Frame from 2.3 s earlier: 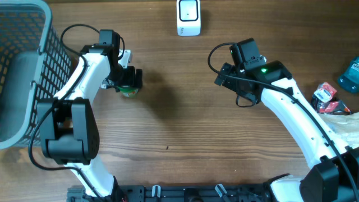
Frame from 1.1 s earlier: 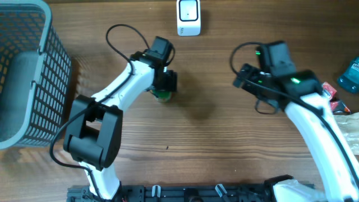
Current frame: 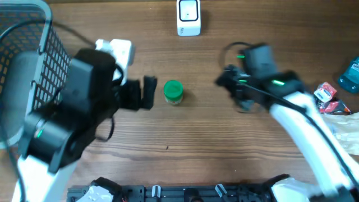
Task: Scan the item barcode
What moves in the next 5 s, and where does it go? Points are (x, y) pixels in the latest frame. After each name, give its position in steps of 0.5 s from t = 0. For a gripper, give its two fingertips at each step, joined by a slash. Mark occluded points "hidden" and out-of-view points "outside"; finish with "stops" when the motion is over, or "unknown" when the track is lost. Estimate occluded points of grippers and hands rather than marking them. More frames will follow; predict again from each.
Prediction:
small jar with green lid: (173, 93) (173, 93) (173, 93) (173, 93) (173, 93) (174, 92) (181, 85) (189, 79) (195, 63) (201, 35) hidden
robot's left gripper: (117, 77)/(153, 83) (89, 103)/(129, 106) (81, 104)/(122, 104) stops
robot's right gripper: (212, 81)/(230, 97) (166, 70)/(188, 88) (164, 80)/(183, 97) (164, 90)/(182, 104) (167, 89)/(183, 102) (168, 93)/(181, 103) (172, 96)/(185, 105) (176, 80)/(190, 92) (180, 67)/(192, 81) (188, 29)/(203, 35) outside

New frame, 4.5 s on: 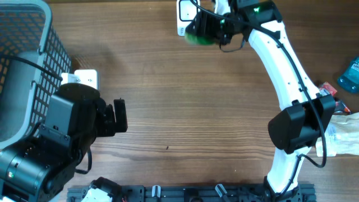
small jar with green lid: (201, 35) hidden hidden hidden hidden hidden (226, 47) (226, 54) stops
robot's right gripper: (188, 29)/(203, 35) outside outside (183, 2)/outside (182, 4)/(199, 2) (184, 10)/(202, 8) (210, 10)/(231, 9) (232, 38)/(258, 48) (212, 52)/(237, 48) (216, 55)/(240, 54) (219, 51)/(239, 55)

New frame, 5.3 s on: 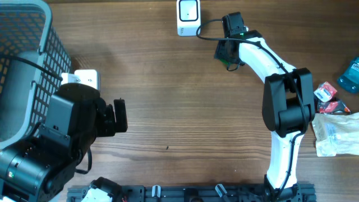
small jar with green lid: (228, 55) (267, 63) (319, 75) (344, 91) (351, 99) stops
robot's left gripper: (81, 105)/(121, 103) (81, 105)/(121, 103) (81, 105)/(121, 103) (81, 105)/(121, 103) (81, 105)/(121, 103) (81, 105)/(121, 104) (68, 63)/(113, 59) outside (1, 33)/(65, 27) (1, 92)/(60, 86) (4, 142)/(61, 136)
robot's right gripper: (222, 53)/(237, 57) (243, 59)/(259, 64) (317, 69)/(332, 80) (344, 83)/(354, 98) (350, 85)/outside outside outside outside outside outside outside

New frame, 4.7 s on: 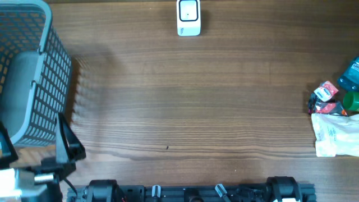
robot's left gripper: (1, 119)/(59, 112) (7, 154)/(62, 149) (15, 149)/(67, 145) (6, 154)/(62, 151) (4, 155)/(60, 149) (5, 154)/(60, 148) (6, 154)/(61, 147) (16, 148)/(67, 141) (29, 144)/(75, 137) (58, 144)/(97, 138) (90, 102)/(121, 106)
robot's right gripper: outside outside outside (337, 140)/outside (270, 106)/(303, 95) (257, 103)/(282, 103) stops

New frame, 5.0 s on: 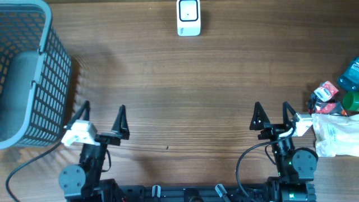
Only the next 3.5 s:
robot's left gripper: (90, 102)/(121, 106) (99, 105)/(127, 107) stops
robot's right gripper: (258, 103)/(283, 102) (258, 103)/(283, 102) (258, 103)/(283, 102) (258, 103)/(283, 102) (258, 103)/(283, 102) (262, 102)/(294, 102) (258, 104)/(290, 101) (258, 104)/(290, 101)

